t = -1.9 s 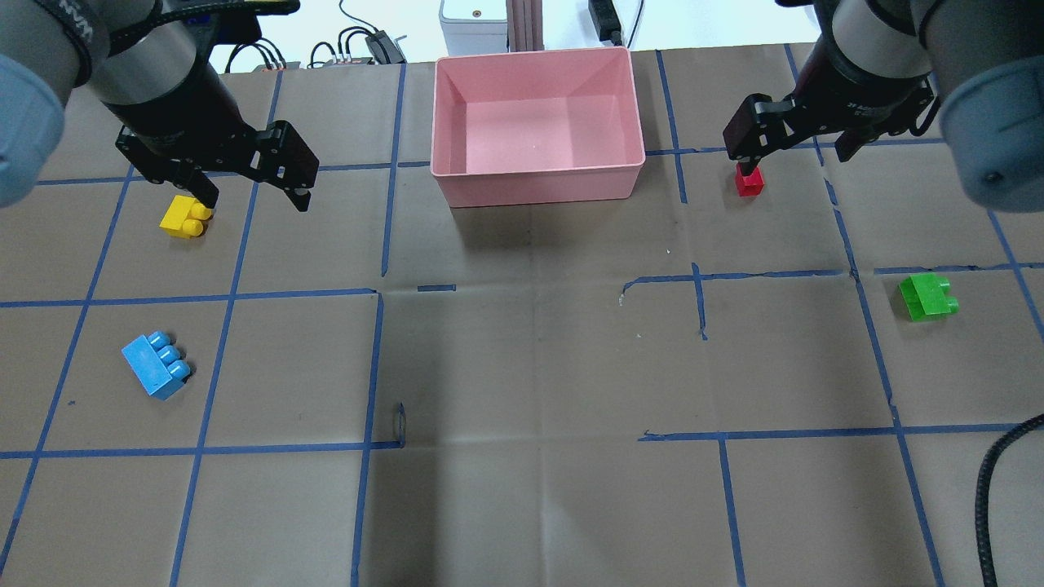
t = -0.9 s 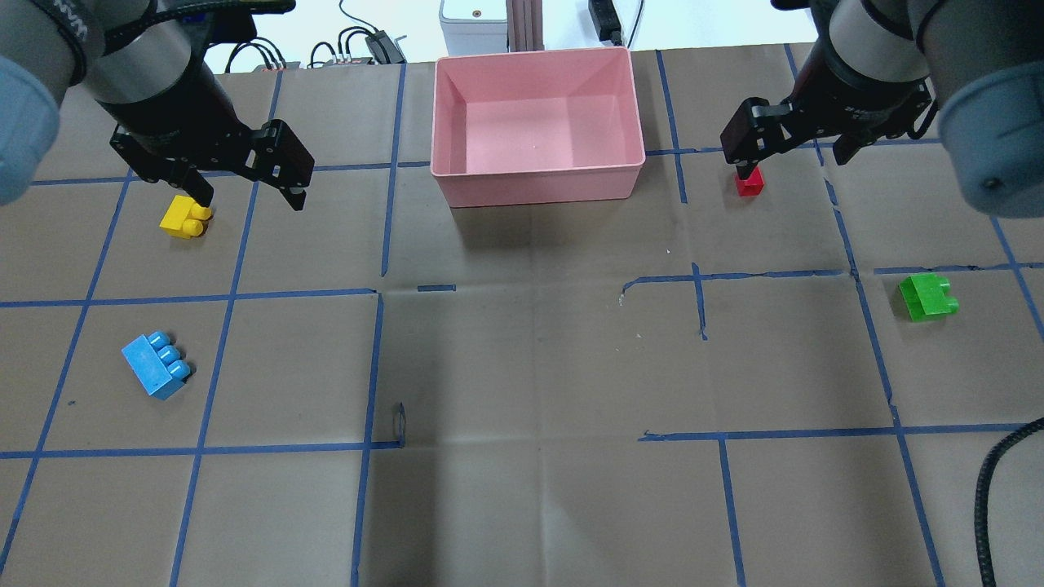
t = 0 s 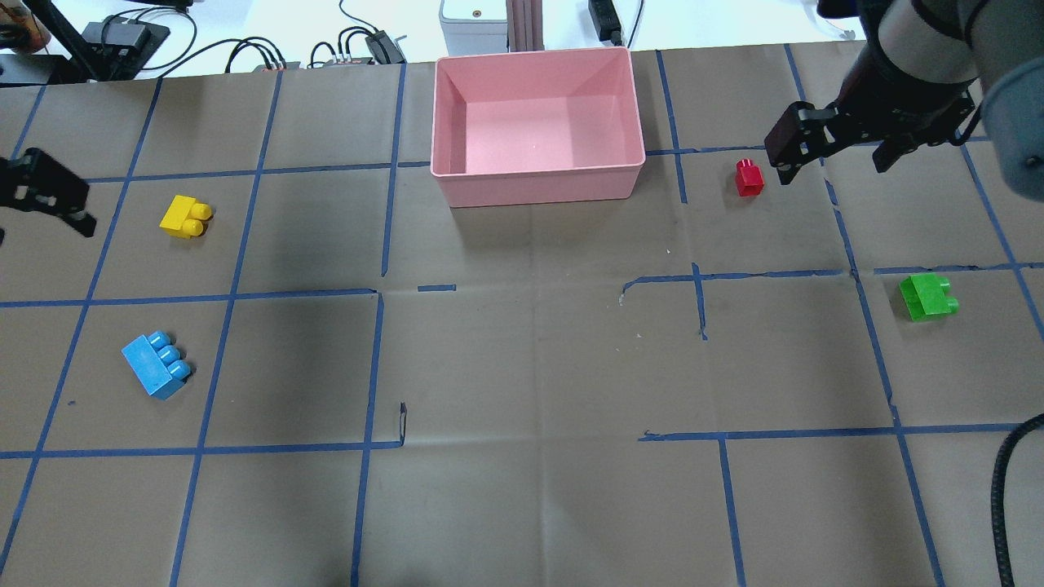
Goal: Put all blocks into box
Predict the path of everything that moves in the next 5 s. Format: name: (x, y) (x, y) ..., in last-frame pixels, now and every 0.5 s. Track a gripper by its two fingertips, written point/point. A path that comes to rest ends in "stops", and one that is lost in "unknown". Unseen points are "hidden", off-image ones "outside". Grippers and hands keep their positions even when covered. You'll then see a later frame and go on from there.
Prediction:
blue block: (157, 364) (157, 364) (157, 364) (157, 364) (157, 364) (157, 364) (157, 364) (156, 367) (152, 368) (125, 342) (99, 315)
green block: (928, 297) (928, 297) (928, 297) (928, 297) (928, 297) (928, 297) (928, 297) (928, 297) (929, 295) (936, 275) (944, 255)
robot's left gripper: (12, 238)/(96, 228) outside/(18, 298) outside/(41, 320) (9, 367)/(76, 323) (72, 372)/(128, 337) (106, 373)/(156, 338) (117, 374)/(166, 339) (123, 376)/(169, 343) (129, 375)/(170, 346) (133, 372)/(167, 348) (112, 351)/(146, 328)
robot's right gripper: (784, 177)/(871, 166) (857, 201)/(939, 181) (958, 212)/(1040, 190) (959, 274)/(1031, 266) (938, 306)/(1008, 301) (934, 298)/(1000, 292) (926, 294)/(990, 289) (918, 297)/(979, 291) (909, 301)/(968, 296) (906, 298)/(947, 295) (924, 281)/(964, 277)

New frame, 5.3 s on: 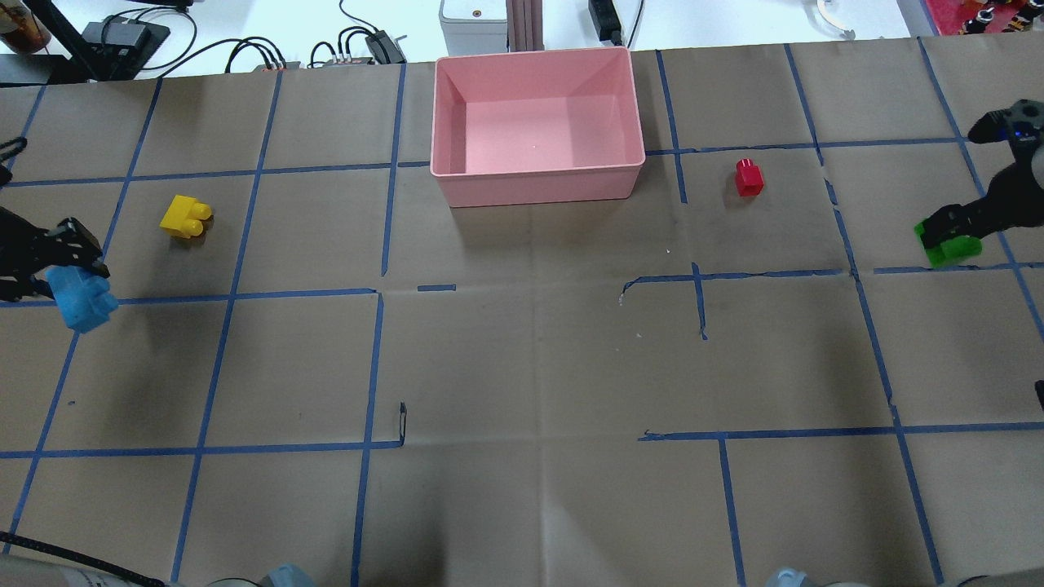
blue block: (82, 297) (116, 238) (150, 180) (200, 131) (298, 101) (399, 77) (472, 90) (509, 125) (516, 126) (520, 116) (520, 116)
green block: (949, 241) (795, 187) (640, 133) (520, 113) (510, 157) stops
red block: (749, 178) (749, 178) (749, 178) (749, 178) (749, 178) (749, 178) (749, 178) (749, 178) (749, 178) (749, 177) (755, 143)
robot's left gripper: (63, 292)/(101, 271) outside/(36, 175) (66, 148)/(115, 135) (193, 123)/(238, 119) (280, 94)/(323, 91) (386, 62)/(428, 55) (469, 88)/(507, 82) (486, 101)/(529, 95) (432, 64)/(492, 52) (262, 54)/(328, 41) (106, 104)/(172, 102)
robot's right gripper: (921, 241)/(962, 234) (743, 163)/(777, 147) (560, 115)/(587, 94) (506, 99)/(532, 77) (513, 95)/(551, 61) (628, 82)/(677, 54) (725, 102)/(784, 83) (731, 150)/(787, 138) (725, 178)/(778, 168) (729, 186)/(776, 179) (742, 183)/(761, 180)

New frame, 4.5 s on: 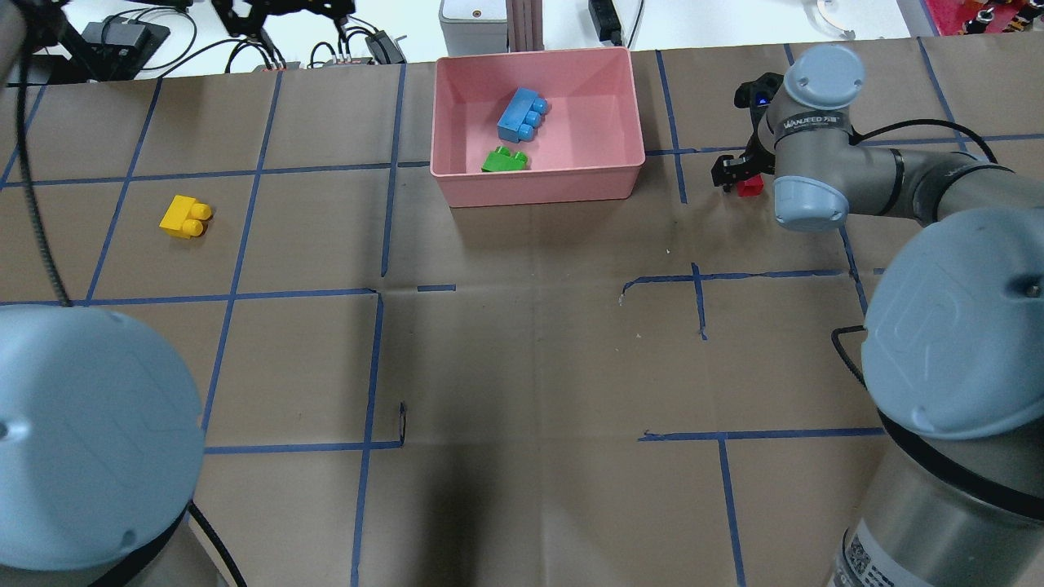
yellow block: (186, 217) (186, 217) (186, 217) (186, 217) (186, 217) (184, 216) (181, 215) (177, 214) (160, 173) (144, 121) (276, 91)
red block: (749, 178) (755, 144) (761, 110) (633, 70) (558, 60) (556, 85) (573, 119) (591, 153) (595, 161) stops
robot's left gripper: (268, 52)/(334, 39) (111, 103)/(177, 100) (52, 136)/(108, 146) (103, 172)/(150, 180) (146, 208)/(189, 217) (159, 220)/(201, 229) (169, 216)/(207, 223) (174, 213)/(203, 218) (144, 179)/(175, 185) (140, 122)/(176, 124) (275, 95)/(314, 86)
robot's right gripper: (728, 186)/(776, 178) (741, 184)/(761, 181) (749, 126)/(771, 122) (621, 58)/(643, 48) (541, 66)/(560, 56) (531, 73)/(569, 51) (528, 69)/(580, 40) (559, 75)/(620, 42) (626, 145)/(706, 119) (698, 239)/(786, 233) (711, 232)/(799, 230)

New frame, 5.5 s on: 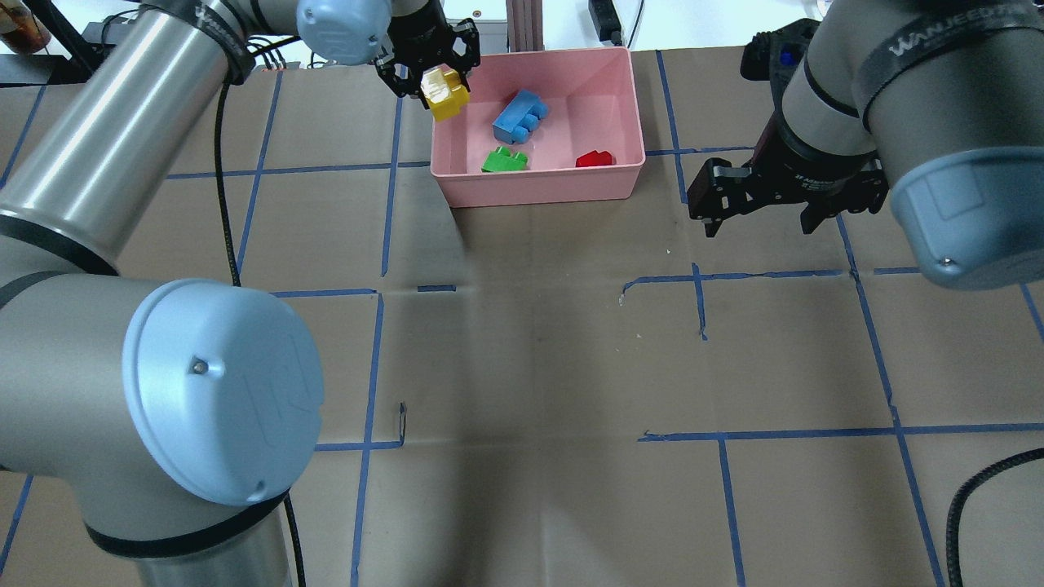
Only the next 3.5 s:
yellow block: (444, 90) (474, 119) (468, 145) stops
robot's left gripper: (426, 102)/(461, 87) (457, 119)/(493, 104) (435, 104)/(490, 84) (330, 107)/(399, 100) (262, 171)/(340, 176) (235, 189)/(317, 195) (219, 189)/(300, 192) (229, 191)/(310, 194)
robot's right gripper: (711, 229)/(798, 227) (711, 229)/(798, 227) (710, 228)/(797, 227) (711, 226)/(799, 224) (712, 208)/(801, 206) (712, 204)/(800, 202) (711, 207)/(799, 205) (712, 218)/(800, 215)

